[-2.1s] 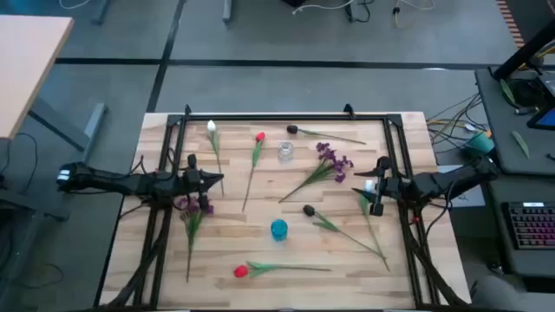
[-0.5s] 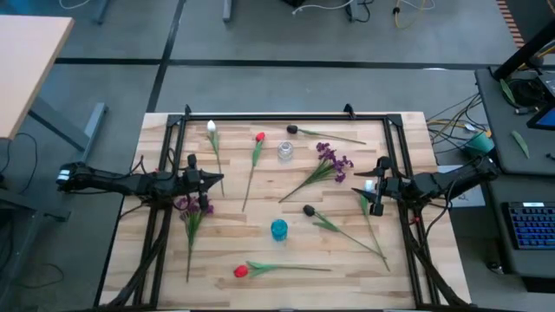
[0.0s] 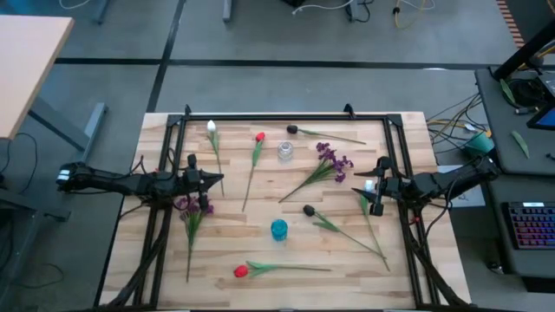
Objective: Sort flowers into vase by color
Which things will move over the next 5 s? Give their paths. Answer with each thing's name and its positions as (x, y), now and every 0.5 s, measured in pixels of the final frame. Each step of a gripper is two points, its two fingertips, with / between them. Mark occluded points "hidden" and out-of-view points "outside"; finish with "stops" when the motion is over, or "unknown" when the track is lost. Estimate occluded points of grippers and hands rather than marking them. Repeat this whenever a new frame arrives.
black tulip: (335, 228) (335, 228) (335, 228) (335, 228) (335, 228) (333, 226) (332, 219) (333, 208) (319, 207) (307, 202) (300, 201)
robot's left gripper: (224, 176)/(224, 176) (219, 165)/(219, 165) (224, 167)/(224, 167) (236, 184)/(236, 184) (238, 185)/(238, 185) (240, 197)/(240, 197) (243, 195)/(243, 195) (244, 195)/(244, 195) (229, 182)/(229, 182) stops
robot's right gripper: (350, 190)/(352, 177) (354, 189)/(353, 179) (348, 192)/(350, 185) (343, 221)/(348, 212) (332, 231)/(337, 220) (331, 227)/(331, 226) (315, 213)/(316, 213) (322, 212)/(322, 212) (307, 211)/(307, 211) (297, 205)/(297, 205) (295, 204)/(295, 197)

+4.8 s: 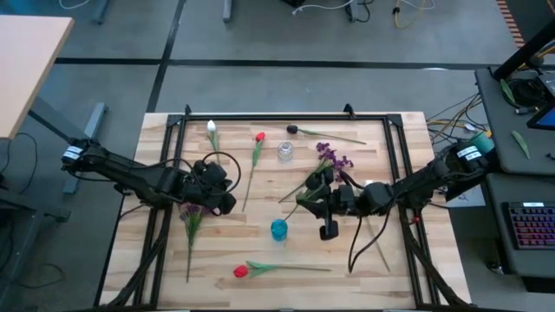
black tulip: (303, 196) (295, 208) stops
purple flower bunch: (193, 222) (193, 222) (193, 222) (193, 222) (193, 222) (194, 222) (199, 219) (218, 192) (243, 150) (257, 128) (264, 120)
robot's left gripper: (231, 181)/(231, 181) (232, 182)/(232, 182) (231, 184)/(232, 185) (209, 203)/(214, 206) (183, 232)/(194, 236) (186, 230)/(196, 234) (195, 232)/(195, 232) (221, 203)/(221, 203) (235, 160)/(235, 160) (257, 125)/(257, 125) (268, 116)/(268, 116)
robot's right gripper: (296, 201)/(296, 198) (292, 208)/(292, 196) (300, 209)/(300, 192) (311, 208)/(312, 193) (310, 210)/(312, 194) (312, 216)/(311, 199) (314, 223)/(313, 205) stops

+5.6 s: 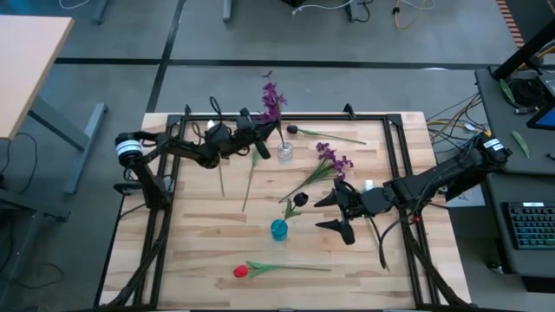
purple flower bunch: (273, 110) (275, 111) (273, 117) (271, 124) stops
white tulip: (369, 217) (369, 217) (369, 217) (369, 217) (369, 217) (369, 217) (369, 217) (370, 215) (357, 216) (324, 172) (309, 127)
robot's left gripper: (279, 121)/(279, 121) (280, 122)/(281, 124) (280, 125)/(281, 127) (279, 131)/(283, 138) (257, 136)/(263, 147) (238, 158)/(244, 168) (240, 182)/(245, 194) (248, 190)/(253, 202) (252, 196)/(258, 208) (251, 200)/(258, 211) (249, 200)/(256, 211)
robot's right gripper: (316, 224)/(314, 207) (316, 225)/(314, 207) (316, 225)/(314, 207) (316, 225)/(315, 207) (323, 222)/(327, 209) (355, 209)/(367, 201) (361, 212)/(371, 208) (367, 210)/(369, 209) (351, 214)/(351, 213) (316, 178)/(316, 178) (303, 130)/(303, 130)

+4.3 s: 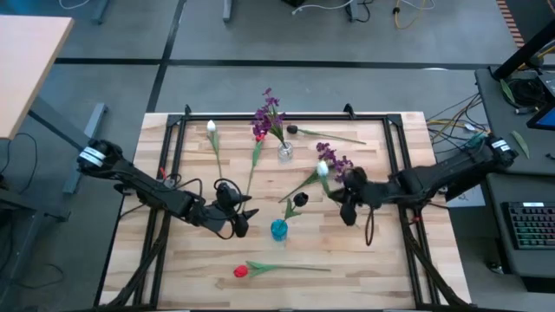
white tulip: (330, 192) (314, 142) (304, 113) (300, 112) (298, 123) (303, 130) (310, 129) stops
robot's left gripper: (252, 198)/(258, 210) (250, 201)/(257, 211) (248, 200)/(255, 211) (246, 199)/(253, 210) (246, 199)/(253, 210) (243, 194)/(250, 204) (231, 175)/(241, 183) (212, 162)/(222, 166) (209, 157)/(218, 161) (206, 153)/(218, 157) (212, 157)/(221, 160)
robot's right gripper: (327, 194)/(327, 194) (306, 152)/(306, 151) (298, 117)/(299, 116) (293, 120)/(294, 119) (290, 126)/(293, 120) (294, 136)/(301, 124) (313, 149)/(321, 137) (316, 158)/(324, 149) (325, 170)/(334, 161) stops

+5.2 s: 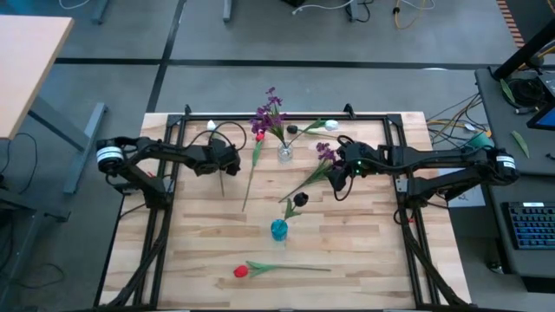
white tulip: (215, 148) (216, 150) (227, 154) (227, 172) (226, 191) (228, 196) (236, 184) (249, 175) (266, 170) (277, 169) (281, 170)
robot's left gripper: (214, 158)/(219, 160) (216, 159)/(216, 159) (223, 164)/(223, 164) (213, 194)/(214, 194) (220, 189)/(226, 195) (227, 193)/(228, 194) (236, 184)/(236, 184) (246, 182)/(246, 182) (274, 174)/(274, 174) (280, 172)/(280, 172) (281, 175)/(281, 175)
robot's right gripper: (324, 174)/(333, 164) (324, 179)/(332, 169) (324, 183)/(331, 173) (324, 184)/(331, 174) (324, 184)/(331, 174) (324, 184)/(331, 174) (323, 187)/(330, 176) (306, 186)/(304, 169) (289, 194)/(284, 174) (283, 186)/(280, 166) (280, 182)/(278, 162)

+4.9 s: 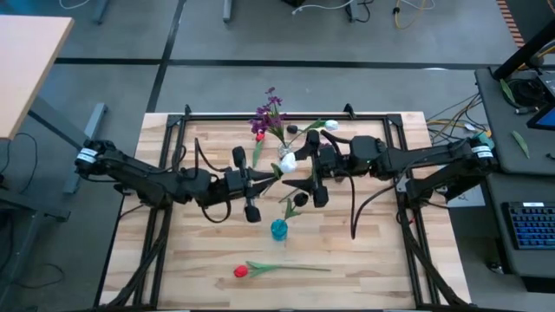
white tulip: (280, 171) (285, 166) (291, 152) (297, 113) (295, 118) (294, 122) (292, 127) (299, 131) (302, 132) (303, 132) (307, 134)
robot's left gripper: (281, 176)/(281, 176) (283, 172)/(284, 174) (263, 166)/(268, 177) (238, 170)/(243, 179) (234, 172)/(240, 181) (234, 171)/(240, 180) (234, 170)/(240, 178) (234, 171)/(240, 179) (245, 190)/(250, 198) (261, 211)/(266, 220) (269, 221)/(273, 232)
robot's right gripper: (282, 181)/(280, 161) (275, 179)/(274, 168) (286, 146)/(287, 146) (291, 116)/(292, 116) (287, 114)/(287, 114) (284, 116)/(284, 116) (286, 124)/(290, 115) (293, 126)/(301, 111) (293, 127)/(299, 109) (297, 136)/(302, 117) (294, 143)/(295, 125)

